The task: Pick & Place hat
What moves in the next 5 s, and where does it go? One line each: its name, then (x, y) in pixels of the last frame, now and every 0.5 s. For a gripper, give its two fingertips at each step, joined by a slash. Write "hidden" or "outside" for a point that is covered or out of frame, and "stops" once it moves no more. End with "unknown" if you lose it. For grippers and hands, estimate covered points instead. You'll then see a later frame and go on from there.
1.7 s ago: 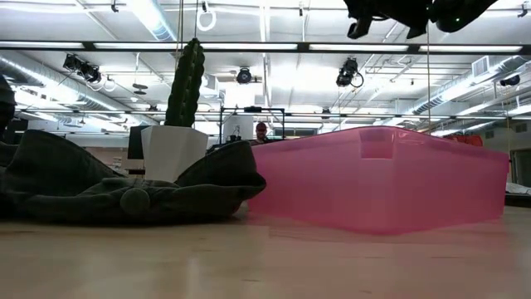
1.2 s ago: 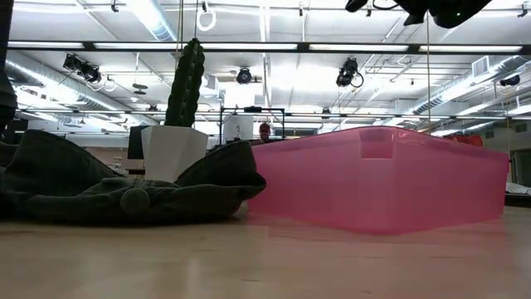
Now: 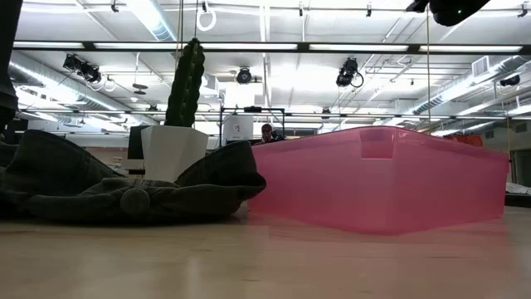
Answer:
tan baseball cap: hidden hidden hidden hidden hidden (277, 108) (272, 133) (275, 99) (294, 112) (275, 130) (273, 143)
robot's right gripper: outside outside outside outside (339, 19)/(339, 20) (318, 67)/(318, 67) (306, 107)/(306, 107) (318, 68)/(318, 68) (331, 81)/(331, 81) (307, 102)/(307, 102) (306, 121)/(306, 122)

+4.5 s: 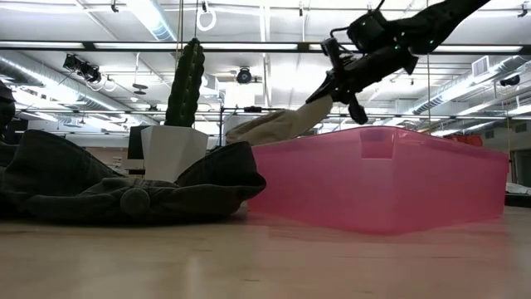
tan baseball cap: (275, 130) (273, 143) (272, 148) (271, 153) (270, 155) (270, 155) (272, 156) stops
robot's right gripper: (307, 102)/(307, 102) (306, 121)/(306, 122) (310, 126)/(310, 126) (304, 138)/(304, 138) (309, 145)/(309, 145) (305, 140)/(306, 141) (301, 127)/(301, 127) (312, 137)/(312, 138) (314, 144)/(316, 146) (308, 129)/(322, 151) (330, 116)/(350, 142)

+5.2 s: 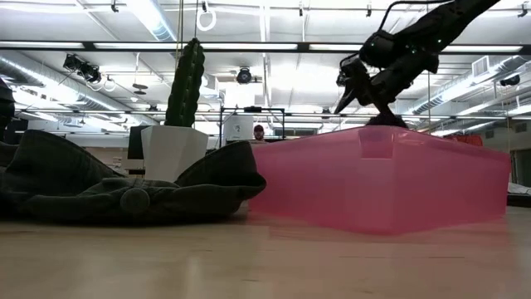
robot's left gripper: outside outside outside outside outside outside outside (130, 115)/(155, 102) (101, 164)/(133, 152) (107, 179)/(139, 165) (108, 183)/(139, 169)
robot's right gripper: (335, 112)/(353, 134) (338, 126)/(339, 127) (333, 145)/(333, 145) (335, 150)/(335, 150) (329, 154)/(329, 154) (329, 109)/(329, 109) (346, 99)/(347, 102) (345, 97)/(349, 105) stops

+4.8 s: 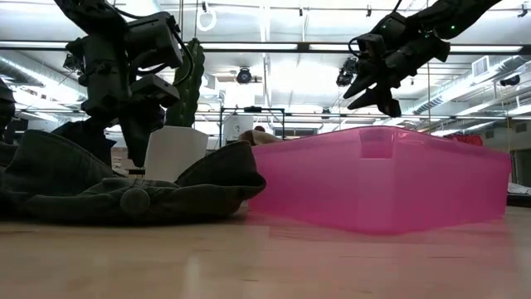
dark green baseball cap: (133, 183) (133, 183) (101, 194) (123, 161) (146, 98) (231, 39) (265, 35) (264, 27) (263, 18) (263, 12) (268, 17)
pink translucent plastic bin: (379, 179) (379, 179) (379, 179) (391, 181) stops
robot's left gripper: (110, 180)/(142, 165) (104, 198)/(135, 187) (132, 181)/(134, 180) (179, 118)/(180, 117) (189, 68)/(189, 67) (226, 3)/(227, 1) outside outside outside outside outside
robot's right gripper: (345, 97)/(349, 107) (345, 98)/(349, 108) (345, 99)/(350, 108) (346, 99)/(350, 108) (346, 99)/(350, 109) (346, 96)/(351, 106) (339, 69)/(342, 82) (339, 69)/(342, 82) (326, 46)/(328, 59) outside/(317, 6) outside

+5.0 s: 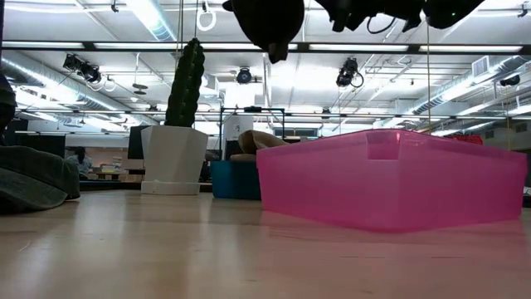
dark green baseball cap: (268, 17) (273, 16) (281, 24) (288, 18) (295, 12) (303, 5) (314, 1) hidden hidden hidden hidden
robot's right gripper: outside outside/(299, 1) outside/(300, 1) outside (311, 5)/(311, 5) outside outside outside outside outside outside

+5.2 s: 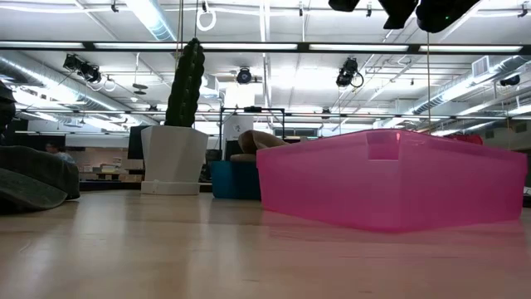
dark green baseball cap: hidden hidden hidden hidden hidden hidden (309, 3) (322, 2) (338, 1) (333, 8) (357, 48)
robot's right gripper: outside outside outside outside/(318, 9) outside/(309, 18) outside/(306, 15) outside/(308, 2) outside outside outside (363, 23)/(363, 23)

